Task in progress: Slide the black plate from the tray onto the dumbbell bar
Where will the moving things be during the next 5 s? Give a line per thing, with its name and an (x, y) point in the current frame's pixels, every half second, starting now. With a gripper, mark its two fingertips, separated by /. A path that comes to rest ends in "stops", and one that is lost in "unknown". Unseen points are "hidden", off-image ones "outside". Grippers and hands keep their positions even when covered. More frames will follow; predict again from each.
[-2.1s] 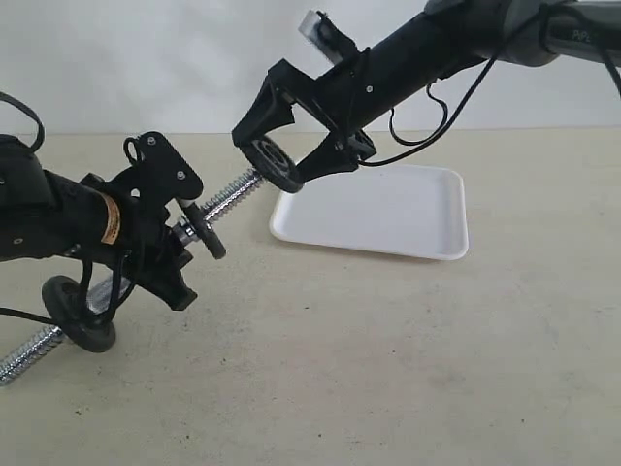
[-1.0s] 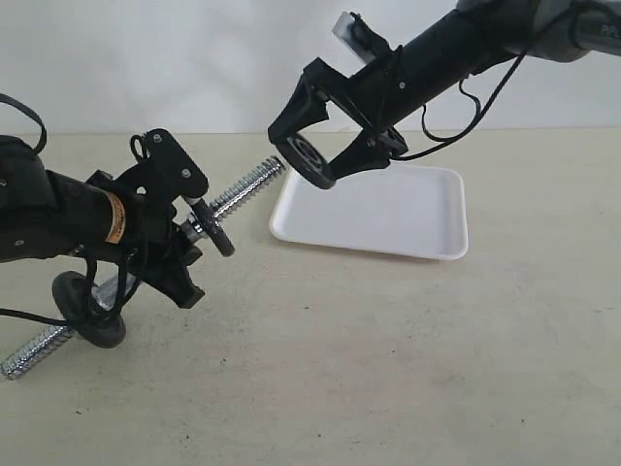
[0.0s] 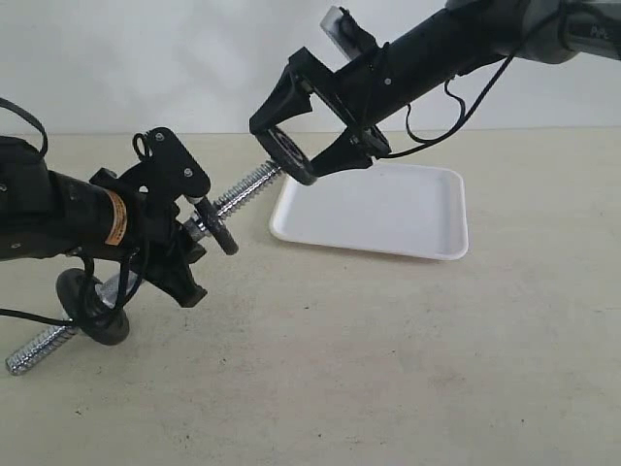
black weight plate: (286, 155) (287, 155) (287, 155) (278, 160) (270, 163) (266, 163) (267, 149) (272, 134) (266, 139) (259, 146) (243, 162)
chrome dumbbell bar with plates: (149, 265) (149, 265) (153, 259) (149, 260) (142, 262) (139, 262) (144, 251) (155, 236) stops
robot's left gripper: (188, 233)/(201, 250) (189, 233)/(202, 249) (189, 229)/(202, 245) (191, 227)/(204, 243) (176, 232)/(189, 249) (175, 232)/(188, 248) (183, 219)/(196, 235) (188, 207)/(202, 223) stops
robot's right gripper: (255, 130)/(302, 170) (255, 131)/(303, 171) (255, 131)/(303, 171) (247, 138)/(297, 176) (230, 145)/(283, 180) (224, 138)/(276, 176) (232, 115)/(282, 157) (224, 115)/(276, 146) (223, 117)/(273, 142) (212, 121)/(273, 150) (211, 121)/(276, 165)

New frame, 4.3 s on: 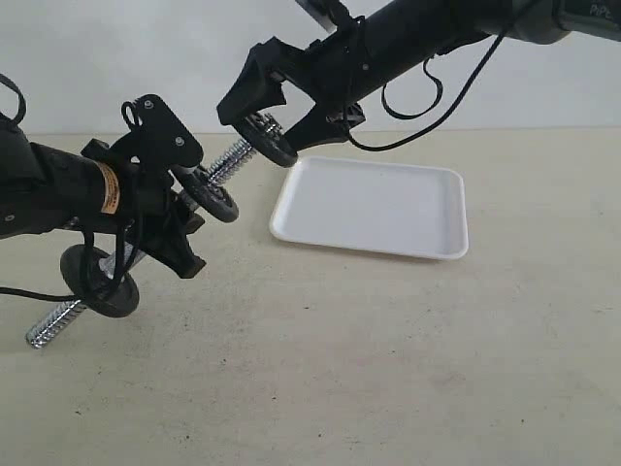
black weight plate: (265, 140) (250, 155) (234, 171) (225, 200) (207, 221) (198, 232) (199, 228) (190, 215) (173, 197) (195, 187) (213, 183)
chrome dumbbell bar with plates: (155, 236) (157, 234) (160, 231) (157, 246) (136, 267) (125, 279) (127, 279) (133, 281) (141, 286) (170, 269) (194, 249)
robot's left gripper: (187, 207)/(200, 223) (188, 207)/(201, 224) (188, 208)/(201, 224) (189, 224)/(202, 241) (153, 251)/(167, 267) (157, 248)/(171, 264) (159, 247)/(173, 262) (161, 252)/(178, 264) (147, 250)/(169, 250) (182, 232)/(202, 232) (203, 218)/(222, 217)
robot's right gripper: (217, 116)/(273, 144) (212, 121)/(275, 158) (210, 117)/(278, 162) outside/(223, 68) (199, 62)/(268, 90) (290, 65)/(319, 76) (331, 86)/(356, 84) (367, 87)/(367, 87) (376, 51)/(376, 51) (348, 24)/(349, 24) (348, 24)/(348, 24)

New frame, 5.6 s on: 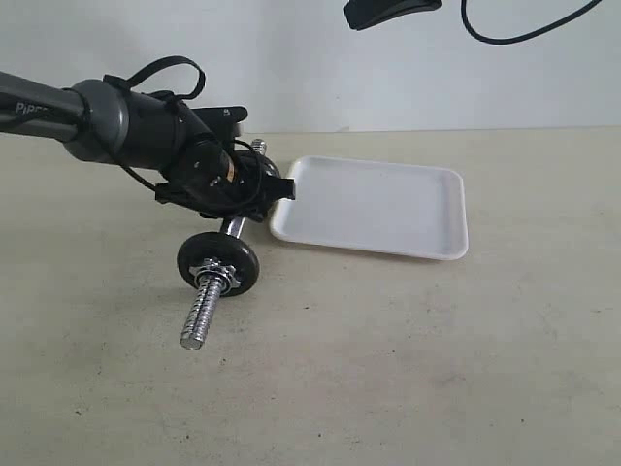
black weight plate: (249, 179) (258, 177) (269, 172) (278, 166) stops
chrome dumbbell bar with plates: (230, 233) (239, 228) (254, 218) (265, 212) stops
white rectangular tray: (372, 208) (374, 208) (384, 208) (393, 209) stops
robot's left gripper: (238, 206)/(256, 206) (244, 204)/(262, 203) (321, 85)/(343, 82) (329, 96)/(333, 96) (286, 48)/(289, 49) outside outside outside outside outside outside
robot's right gripper: (348, 24)/(348, 24) (347, 23)/(347, 23) (347, 23)/(347, 23) (352, 28)/(352, 28) (378, 52)/(378, 52) outside outside outside outside outside outside

